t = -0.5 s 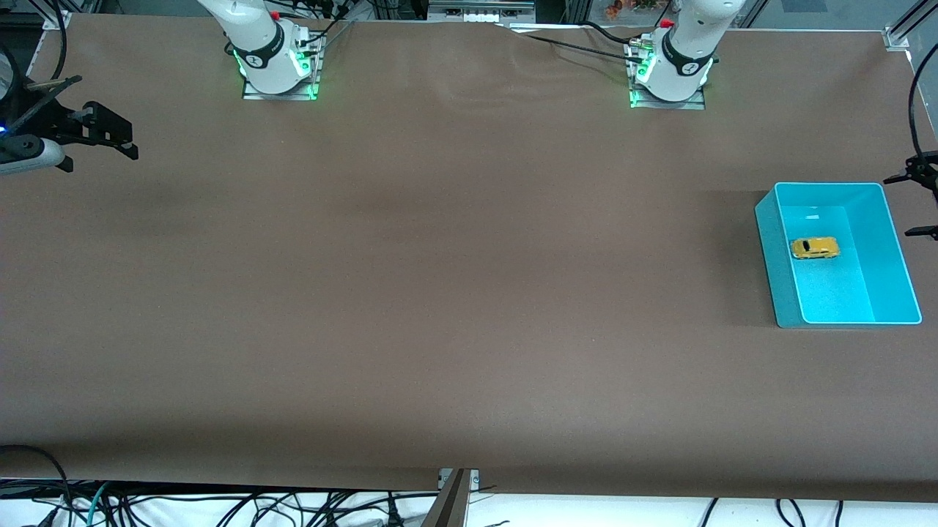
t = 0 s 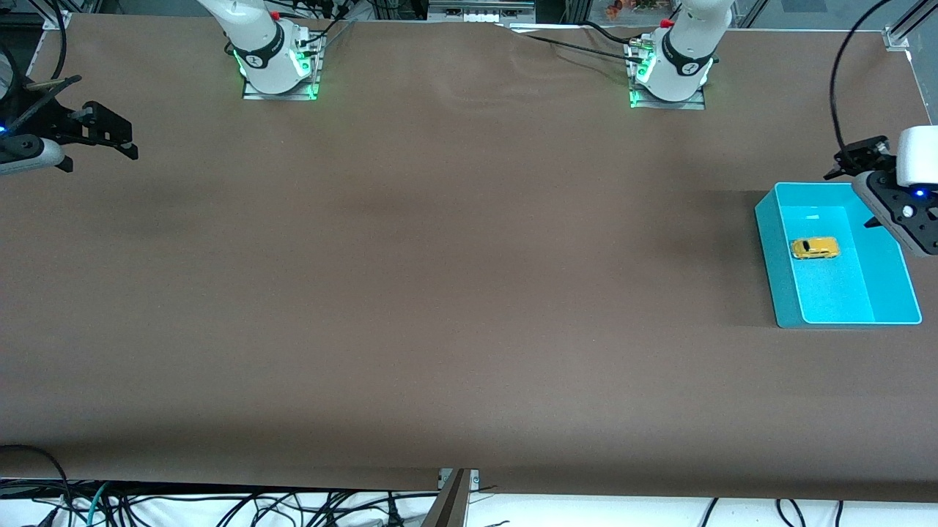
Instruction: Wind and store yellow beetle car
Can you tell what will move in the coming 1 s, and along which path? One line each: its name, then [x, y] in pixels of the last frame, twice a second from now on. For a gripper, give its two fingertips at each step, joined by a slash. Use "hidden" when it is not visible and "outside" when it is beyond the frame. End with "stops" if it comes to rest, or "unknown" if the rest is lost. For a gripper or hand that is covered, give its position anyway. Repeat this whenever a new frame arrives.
robot's left gripper: [833, 179]/[870, 223] [804, 169]/[862, 195] [791, 186]/[854, 195]

